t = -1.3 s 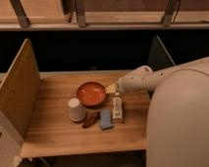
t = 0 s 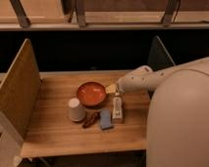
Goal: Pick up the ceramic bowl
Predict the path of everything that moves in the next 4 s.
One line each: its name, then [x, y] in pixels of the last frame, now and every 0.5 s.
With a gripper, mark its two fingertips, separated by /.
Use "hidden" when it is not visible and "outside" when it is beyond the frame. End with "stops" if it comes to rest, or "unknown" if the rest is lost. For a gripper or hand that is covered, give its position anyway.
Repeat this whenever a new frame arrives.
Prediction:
robot's right gripper: [108, 92]/[127, 87] [108, 92]/[127, 87] [102, 91]/[120, 85] [98, 95]/[115, 89] [97, 96]/[114, 90] [94, 97]/[111, 91] [93, 99]/[109, 93] [97, 97]/[104, 95] [103, 90]/[104, 90]

